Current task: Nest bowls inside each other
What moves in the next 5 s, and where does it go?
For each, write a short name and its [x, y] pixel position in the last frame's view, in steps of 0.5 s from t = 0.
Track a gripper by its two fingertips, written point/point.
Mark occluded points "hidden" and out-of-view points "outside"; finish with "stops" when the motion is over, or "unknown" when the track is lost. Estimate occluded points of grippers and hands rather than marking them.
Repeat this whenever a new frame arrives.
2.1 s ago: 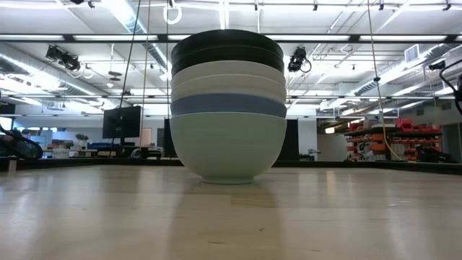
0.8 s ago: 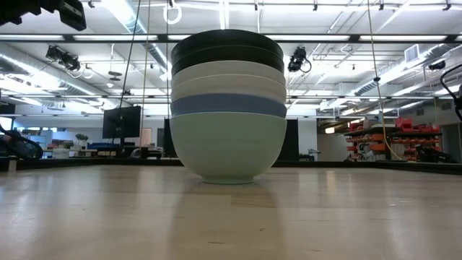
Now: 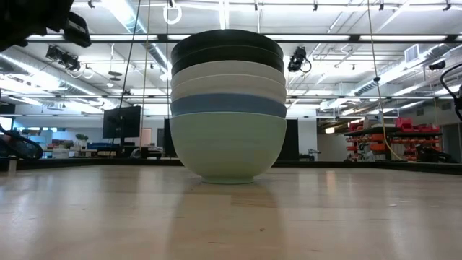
robot's left gripper: outside [94, 5]/[91, 2] [116, 39]/[115, 38] [125, 63]/[124, 62] [125, 69]/[124, 68] stops
robot's right gripper: outside outside outside [396, 11]/[394, 13] [381, 26]/[379, 27] [381, 42]/[379, 44] [385, 69]/[383, 70] [385, 73]/[383, 73] [379, 42]/[377, 43] [380, 35]/[378, 37] [368, 63]/[366, 64]

